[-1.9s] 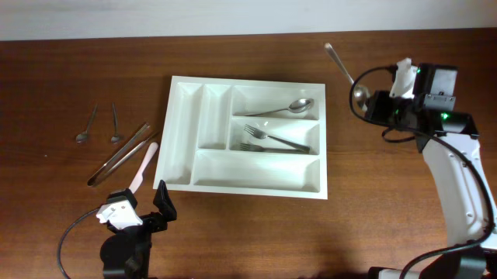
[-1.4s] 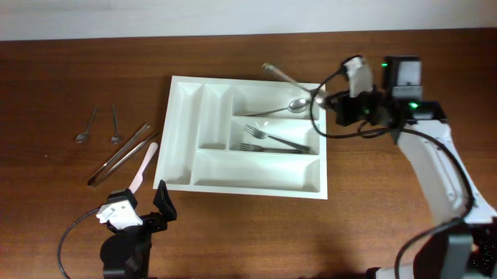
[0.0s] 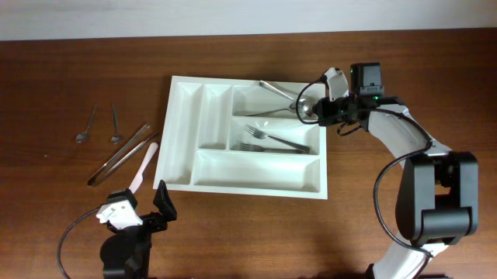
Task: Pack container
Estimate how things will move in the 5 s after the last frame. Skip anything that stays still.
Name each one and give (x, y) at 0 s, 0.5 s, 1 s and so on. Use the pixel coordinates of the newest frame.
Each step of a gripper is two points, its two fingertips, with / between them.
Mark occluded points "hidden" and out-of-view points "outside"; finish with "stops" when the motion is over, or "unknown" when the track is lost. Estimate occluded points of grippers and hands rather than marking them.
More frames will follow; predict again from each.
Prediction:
large steel spoon: (289, 98) (292, 103) (299, 109) (311, 113) stops
white cutlery tray: (244, 137) (244, 138) (255, 137) (276, 135) stops
large steel spoon: (284, 109) (286, 111) (297, 111) (319, 110) stops
steel fork: (276, 139) (277, 140) (288, 141) (308, 140) stops
steel fork: (270, 150) (271, 151) (281, 151) (302, 150) stops
robot's left gripper: (125, 192)/(162, 182) (125, 192)/(162, 182) (125, 192)/(162, 182) (125, 192)/(162, 182) (125, 192)/(162, 182) (125, 192)/(162, 182) (114, 182)/(153, 172) (99, 146)/(145, 136) (166, 166)/(199, 162) (123, 157)/(160, 144) (68, 194)/(101, 170)
robot's right gripper: (314, 110)/(314, 110) (315, 116)/(315, 116) (322, 118)/(324, 117) (317, 113)/(346, 110) (286, 96)/(313, 80) (259, 116)/(283, 96) (261, 122)/(286, 102) (262, 122)/(286, 102) (260, 122)/(284, 103) (261, 126)/(286, 109) (261, 126)/(286, 109)

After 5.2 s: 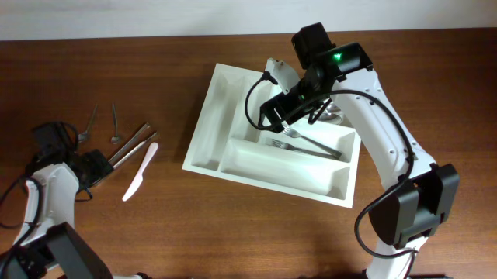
metal tongs: (122, 155) (122, 155) (122, 155) (122, 155) (122, 155) (122, 155) (122, 155) (117, 153) (119, 142) (140, 121) (162, 100)
robot's left gripper: (69, 193)/(102, 169) (82, 180)/(115, 162) (89, 175)/(125, 165) (90, 166)/(126, 162) (87, 152)/(120, 166) (96, 157)/(127, 171) (109, 155)/(125, 162) (105, 162)/(118, 166) (114, 164)/(115, 165) (125, 150)/(128, 150) (148, 114)/(151, 116)
robot's right gripper: (261, 126)/(286, 109) (261, 127)/(287, 110) (277, 115)/(307, 99) (368, 75)/(405, 87) (372, 74)/(408, 88) stops

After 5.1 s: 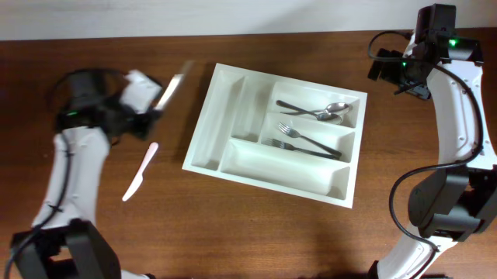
metal tongs: (165, 97) (224, 120) (245, 142) (266, 165) (273, 172) stops
robot's left gripper: (162, 111)/(165, 113) (236, 140)/(237, 143) (250, 170)/(251, 173) (256, 167)/(256, 170) (251, 159)/(251, 170) (254, 139)/(253, 174) (198, 72)/(224, 98) (149, 100)/(184, 107) (121, 137)/(147, 114) (114, 145)/(133, 116) (94, 141)/(109, 109)

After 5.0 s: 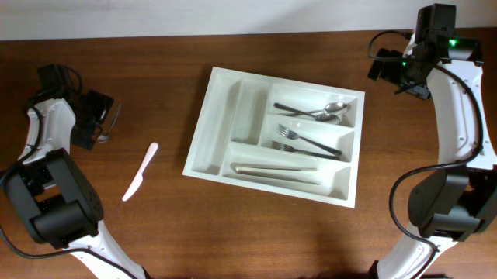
small steel teaspoon: (110, 126) (110, 128) (109, 130) (109, 132) (108, 133) (108, 133) (108, 134) (109, 133) (112, 128) (120, 112) (129, 97)
robot's left gripper: (94, 139)/(108, 108) (104, 143)/(117, 113) (106, 141)/(118, 110) (106, 138)/(122, 109) (89, 146)/(108, 114) (92, 166)/(101, 132) (100, 160)/(106, 138) (101, 156)/(106, 136) (102, 146)/(104, 137) (108, 139)/(108, 139) (129, 128)/(129, 128)

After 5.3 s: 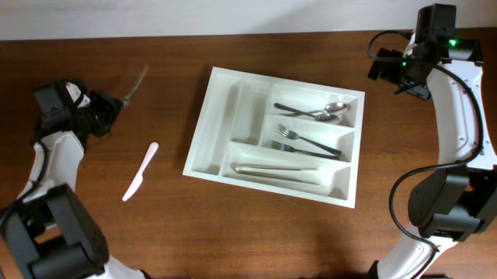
small steel teaspoon: (134, 88) (162, 98) (190, 109) (215, 124) (220, 129) stops
small steel teaspoon: hidden hidden (87, 127) (87, 127) (87, 127) hidden hidden (87, 127) (88, 126) (90, 122) (93, 116)
robot's left gripper: (122, 103)/(122, 103) (166, 101)/(166, 101) (189, 118)/(189, 118) (199, 131)/(206, 122) (180, 126)/(200, 105) (118, 151)/(129, 124) (105, 161)/(110, 136) (85, 156)/(89, 136) (85, 144)/(88, 128) (87, 137)/(87, 136) (93, 132)/(93, 132)

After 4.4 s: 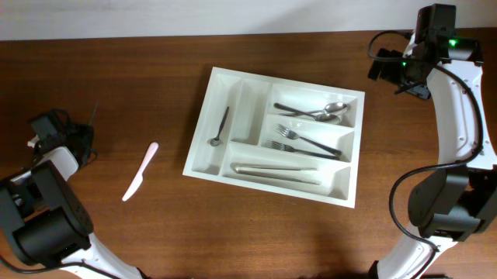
small steel teaspoon: (89, 124) (92, 117) (97, 107) (126, 91) (182, 91) (211, 116) (216, 123) (218, 129) stops
robot's left gripper: (85, 140)/(87, 131) (90, 135)/(90, 135) (89, 121)/(89, 121) (108, 105)/(108, 105) (183, 97)/(183, 97) (196, 122)/(206, 113) (168, 113)/(198, 92) (107, 125)/(149, 132) (106, 152)/(142, 162) (127, 149)/(160, 159) (142, 157)/(161, 163)

